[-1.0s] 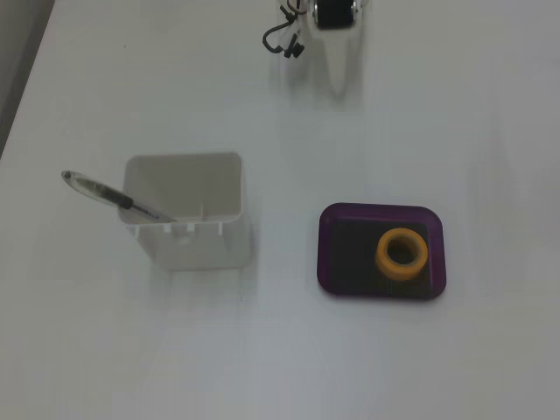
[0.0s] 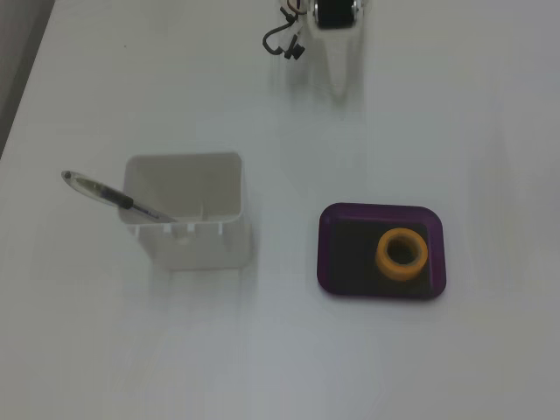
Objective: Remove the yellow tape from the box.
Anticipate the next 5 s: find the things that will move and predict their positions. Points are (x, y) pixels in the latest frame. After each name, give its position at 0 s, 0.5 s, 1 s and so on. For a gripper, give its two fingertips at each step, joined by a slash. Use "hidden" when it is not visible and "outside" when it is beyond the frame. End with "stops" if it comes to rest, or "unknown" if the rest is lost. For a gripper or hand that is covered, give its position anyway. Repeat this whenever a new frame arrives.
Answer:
yellow tape roll: (402, 254) (402, 254) (402, 254) (402, 254) (402, 254) (404, 247) (378, 208) (334, 162) (332, 154) stops
gripper: (339, 86)/(339, 86) (311, 64)/(311, 64) (364, 107)/(371, 115) (397, 196)/(406, 207) (398, 225)/(406, 237) (395, 225)/(397, 228) (411, 181)/(412, 181) (341, 143)/(341, 143) (334, 134)/(334, 134) (333, 126)/(334, 140) (334, 61)/(335, 68)

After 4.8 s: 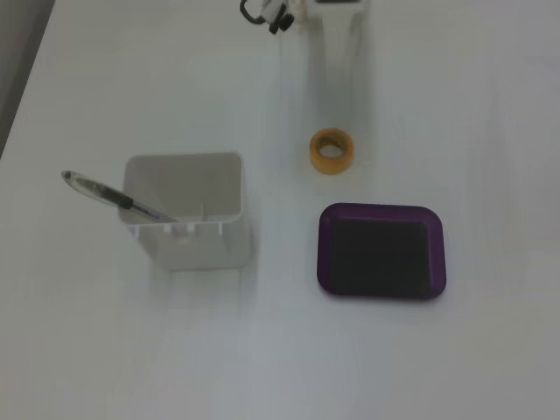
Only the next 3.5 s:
gripper: (335, 74)/(336, 84) (332, 85)/(332, 89) (331, 100)/(331, 104) (331, 97)/(331, 98) stops

